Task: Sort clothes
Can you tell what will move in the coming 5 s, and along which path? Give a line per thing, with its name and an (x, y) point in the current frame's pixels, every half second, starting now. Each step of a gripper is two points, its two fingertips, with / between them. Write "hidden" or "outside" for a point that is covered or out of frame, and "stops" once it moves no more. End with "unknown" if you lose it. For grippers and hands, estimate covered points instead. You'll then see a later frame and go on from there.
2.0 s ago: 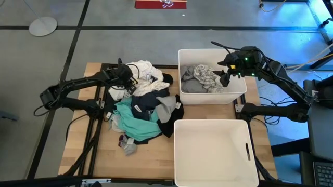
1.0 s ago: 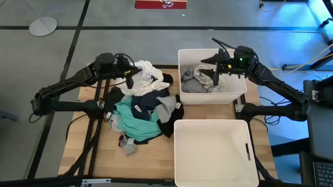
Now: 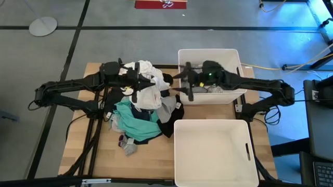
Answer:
small white garment: (146, 94) (149, 98) (149, 100) (156, 94) (178, 75) (201, 63) (210, 68) (207, 74) (206, 80) (207, 82) (207, 83)
robot's left gripper: (155, 83)/(155, 84) (159, 91)/(159, 91) (160, 91)/(159, 91) (158, 83)/(158, 87) (146, 79)/(147, 85) (143, 84)/(144, 89) (142, 88)/(144, 92) (142, 87)/(144, 92) (141, 89)/(142, 93) (135, 87)/(138, 91) (126, 74)/(130, 77)
robot's right gripper: (172, 87)/(171, 77) (161, 97)/(159, 85) (157, 97)/(157, 92) (159, 89)/(159, 88) (185, 60)/(185, 60) (215, 44)/(215, 44) (215, 60)/(215, 60) (210, 70)/(213, 64) (216, 77)/(222, 68) (221, 82)/(226, 74) (219, 80)/(225, 72)

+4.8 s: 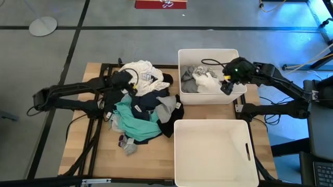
robot's left gripper: (131, 80)/(134, 83) (128, 75)/(131, 77) (132, 81)/(134, 83) (133, 76)/(133, 76) (133, 66)/(133, 66) (136, 68)/(136, 68) (139, 76)/(139, 76) (144, 86)/(144, 86) (147, 92)/(147, 92) (151, 95)/(151, 95) (151, 95)/(151, 95)
robot's right gripper: (220, 81)/(226, 73) (219, 80)/(225, 72) (219, 80)/(225, 72) (219, 80)/(225, 72) (218, 79)/(223, 71) (209, 77)/(214, 69) (187, 86)/(186, 75) (161, 90)/(161, 79) (153, 95)/(152, 82) (146, 100)/(145, 87) (146, 94)/(146, 93)

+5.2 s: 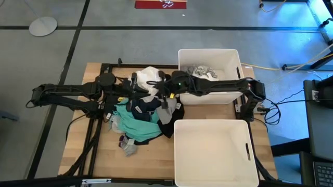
large white garment: (146, 83) (151, 82) (170, 68) (190, 52) (204, 56) (207, 69) (208, 77) stops
robot's left gripper: (151, 94)/(151, 95) (149, 85)/(149, 91) (139, 71)/(142, 77) (139, 77)/(142, 83) (140, 82)/(143, 88) (140, 83)/(143, 89) (140, 83)/(143, 89) (143, 86)/(145, 91) (156, 94)/(158, 99) (162, 99)/(162, 105) (164, 99)/(165, 103)
robot's right gripper: (147, 93)/(146, 91) (153, 82)/(153, 80) (176, 56)/(177, 54) (213, 25)/(215, 23) (222, 33)/(224, 31) (219, 59)/(220, 57) (214, 67)/(217, 64) (217, 71)/(223, 64) (217, 72)/(222, 64) (214, 75)/(219, 67) (214, 74)/(219, 67)

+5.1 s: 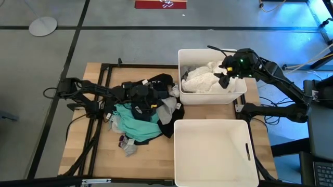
gray garment: (166, 109) (165, 105) (162, 95) (161, 97) (159, 102) (159, 102) (160, 101) (170, 85) (211, 54) (210, 64) (208, 71)
robot's left gripper: (164, 99)/(165, 103) (164, 95)/(164, 95) (157, 86)/(157, 86) (157, 88)/(157, 88) (157, 91)/(157, 91) (157, 91)/(157, 91) (157, 90)/(157, 91) (156, 88)/(157, 95) (156, 87)/(157, 94) (160, 91)/(161, 97) (166, 88)/(168, 94)
robot's right gripper: (214, 74)/(219, 67) (213, 73)/(217, 66) (199, 70)/(200, 62) (173, 88)/(172, 79) (164, 99)/(163, 91) (162, 102)/(161, 96) (162, 97)/(162, 95) (175, 78)/(175, 77) (213, 51)/(214, 49) (215, 58)/(219, 55) (209, 67)/(216, 59)

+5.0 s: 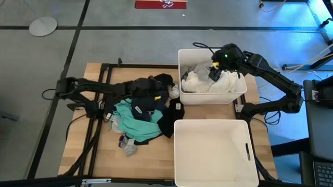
white sock: (174, 91) (174, 91) (174, 91) (174, 91) (173, 90) (168, 85) (169, 85) (170, 87) (170, 86) (183, 77) (206, 65)
robot's left gripper: (166, 88)/(168, 94) (172, 91)/(173, 96) (174, 90)/(175, 96) (176, 92)/(176, 97) (175, 93)/(175, 94) (167, 87)/(167, 88) (169, 89)/(169, 90) (169, 91)/(169, 92) (169, 90)/(169, 92) (165, 86)/(166, 93) (158, 92)/(159, 98)
robot's right gripper: (209, 67)/(216, 59) (209, 67)/(216, 59) (208, 69)/(214, 60) (208, 68)/(214, 60) (208, 69)/(214, 61) (196, 69)/(200, 60) (173, 92)/(174, 81) (170, 95)/(170, 87) (170, 90)/(170, 89) (180, 79)/(180, 78) (207, 64)/(208, 62)

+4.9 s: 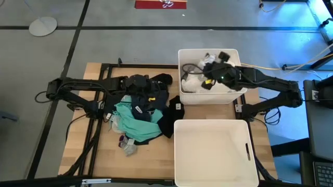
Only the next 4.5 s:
white sock: (208, 62) (198, 76) (190, 82) stops
robot's left gripper: (159, 91)/(160, 98) (158, 93)/(159, 100) (156, 94)/(157, 100) (155, 99)/(155, 106) (146, 111)/(145, 117) (140, 118)/(140, 124) (138, 128)/(137, 134) (138, 128)/(137, 134) (138, 130)/(137, 134) (139, 134)/(139, 134)
robot's right gripper: (204, 65)/(205, 64) (206, 67)/(210, 61) (205, 73)/(211, 64) (196, 84)/(199, 74) (190, 96)/(191, 84) (188, 104)/(188, 91) (180, 112)/(180, 100) (176, 115)/(175, 102) (173, 115)/(173, 103) (172, 114)/(172, 102)

